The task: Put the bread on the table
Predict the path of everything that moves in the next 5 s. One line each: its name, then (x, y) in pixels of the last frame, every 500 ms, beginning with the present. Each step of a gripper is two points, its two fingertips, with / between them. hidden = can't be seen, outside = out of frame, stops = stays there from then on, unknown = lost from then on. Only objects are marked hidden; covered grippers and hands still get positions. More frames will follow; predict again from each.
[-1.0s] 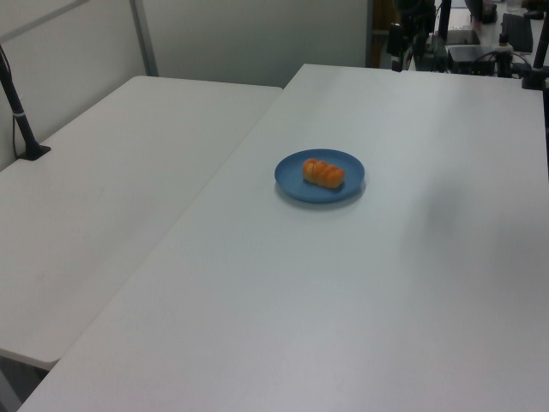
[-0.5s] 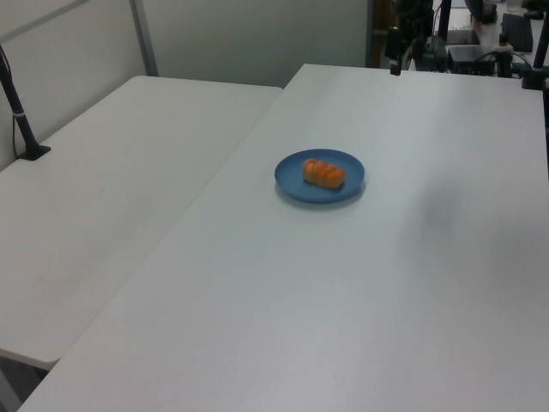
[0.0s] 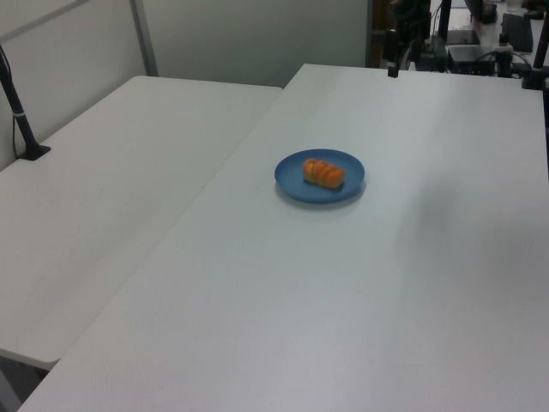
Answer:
orange bread roll: (323, 173) (323, 173) (323, 173) (323, 173) (320, 174) (318, 154) (326, 112) (347, 72) (360, 64) (363, 72) (360, 88)
gripper: (412, 62)/(392, 76) (374, 92)/(353, 104) (344, 131)/(322, 142) (334, 154)/(313, 166) (324, 171)/(316, 177) (316, 157)/(313, 159) (327, 112)/(325, 114) (349, 65)/(347, 67) (366, 60)/(365, 62) (367, 68)/(366, 70) (361, 90)/(360, 92)

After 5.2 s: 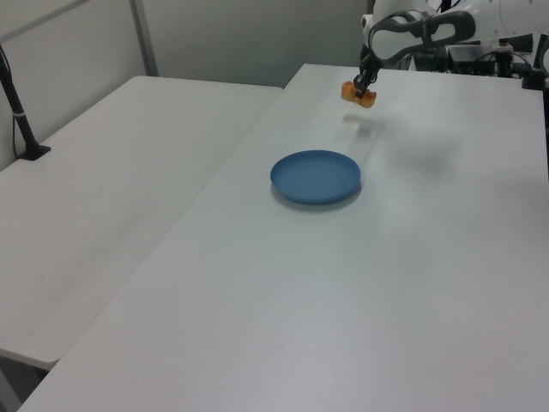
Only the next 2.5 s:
orange bread roll: (359, 94) (354, 106) (348, 114) stops
gripper: (360, 94)/(359, 96) (359, 106)/(354, 112) (362, 99)/(346, 114) (361, 93)/(345, 107) (369, 58)/(349, 68) (404, 45)/(385, 55)

